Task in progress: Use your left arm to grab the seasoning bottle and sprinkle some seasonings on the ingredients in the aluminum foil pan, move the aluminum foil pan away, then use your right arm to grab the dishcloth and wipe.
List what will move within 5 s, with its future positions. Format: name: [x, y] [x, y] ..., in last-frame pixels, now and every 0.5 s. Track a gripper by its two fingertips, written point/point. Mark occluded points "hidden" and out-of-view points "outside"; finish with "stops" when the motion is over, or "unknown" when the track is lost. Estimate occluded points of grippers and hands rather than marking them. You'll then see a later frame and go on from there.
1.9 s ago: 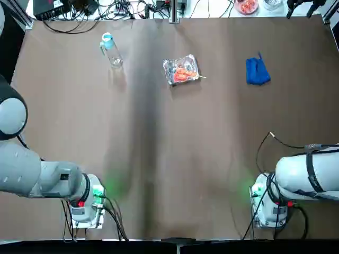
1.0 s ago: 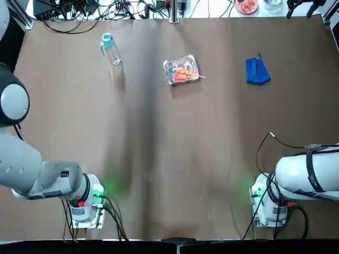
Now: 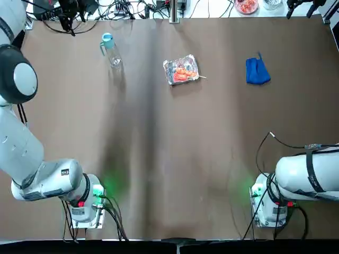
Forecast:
clear seasoning bottle with blue cap: [111, 51] [111, 51] [111, 51] [111, 51] [111, 51] [111, 51] [111, 51] [111, 51] [111, 51] [112, 50] [113, 44]
left gripper: [74, 36]/[84, 22] [89, 44]/[93, 30] [97, 50]/[100, 36] [100, 53]/[102, 39] [102, 58]/[104, 45] [102, 58]/[104, 45] [102, 57]/[103, 47] [101, 57]/[103, 48] [101, 56]/[103, 49] [102, 54]/[103, 50] [103, 49]/[104, 45]

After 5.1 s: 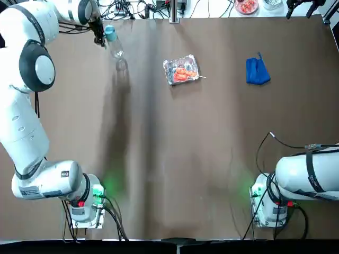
clear seasoning bottle with blue cap: [114, 42] [127, 39] [142, 43] hidden hidden hidden hidden hidden hidden hidden hidden
left gripper: [103, 47]/[105, 43] [116, 43]/[118, 40] [130, 46]/[132, 43] [138, 50]/[140, 48] [146, 55]/[148, 53] [153, 59]/[155, 57] [156, 63]/[158, 61] [160, 65]/[162, 63] [162, 66]/[164, 63] [163, 66]/[165, 63] [160, 63]/[162, 61]

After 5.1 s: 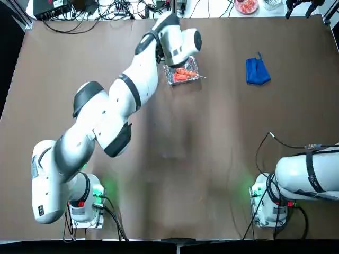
clear seasoning bottle with blue cap: hidden [142, 30] [122, 26] [102, 27] [104, 39] [105, 46] stops
left gripper: [159, 62]/[162, 60] [137, 37]/[139, 34] [110, 26]/[112, 24] [92, 29]/[93, 26] [94, 41]/[95, 38] [95, 48]/[97, 45] [94, 50]/[98, 41] [86, 40]/[93, 27] [94, 30]/[108, 17] [128, 50]/[143, 43] [149, 64]/[163, 60]

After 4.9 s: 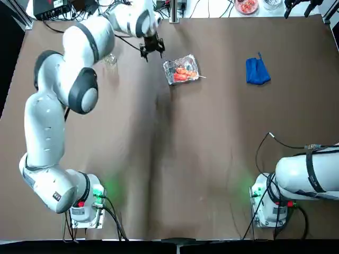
aluminum foil pan with food: [181, 70] [181, 70] [181, 70] [183, 70] [187, 79] [194, 103] [186, 119] [183, 124] stops
left gripper: [147, 62]/[162, 58] [160, 77]/[173, 73] [165, 80]/[172, 76] [168, 79]/[169, 78] [170, 83]/[172, 81] [176, 101]/[179, 100] [168, 116]/[170, 115] [163, 121]/[171, 120] [156, 95]/[171, 94] [144, 61]/[159, 59] [128, 45]/[143, 46]
right gripper: [286, 19]/[306, 17] [286, 19]/[306, 17] [286, 19]/[306, 17] [284, 19]/[304, 17] [283, 19]/[303, 17] [283, 19]/[302, 17] [283, 19]/[302, 17] [271, 21]/[289, 19] [258, 36]/[274, 35] [254, 54]/[267, 53] [252, 58]/[264, 58]

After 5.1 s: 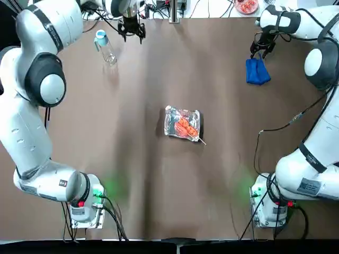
blue dishcloth: [257, 71] [257, 72] [257, 74] [232, 75] [207, 75] [186, 76] [181, 77] [198, 78] [189, 78] [188, 77] [201, 73]
left gripper: [126, 42]/[141, 44] [113, 30]/[128, 30] [100, 17]/[115, 16] [95, 17]/[110, 17] [90, 17]/[105, 18] [86, 18]/[102, 19] stops
right gripper: [252, 58]/[263, 58] [252, 63]/[259, 63] [253, 68]/[255, 68] [229, 68]/[231, 68] [206, 68]/[208, 69] [185, 69]/[188, 69] [181, 71]/[183, 72] [198, 72]/[200, 72] [188, 72]/[191, 72] [187, 71]/[190, 72] [202, 63]/[204, 63]

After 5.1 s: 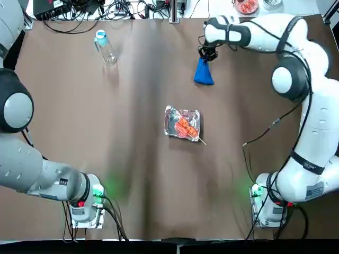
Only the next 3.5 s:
blue dishcloth: [203, 72] [234, 68] [256, 66] [255, 67] stops
right gripper: [204, 62]/[206, 62] [235, 57]/[237, 57] [256, 56]/[258, 56] [253, 58]/[258, 58] [249, 56]/[258, 57] [249, 41]/[264, 41] [258, 24]/[275, 24] [258, 24]/[275, 24]

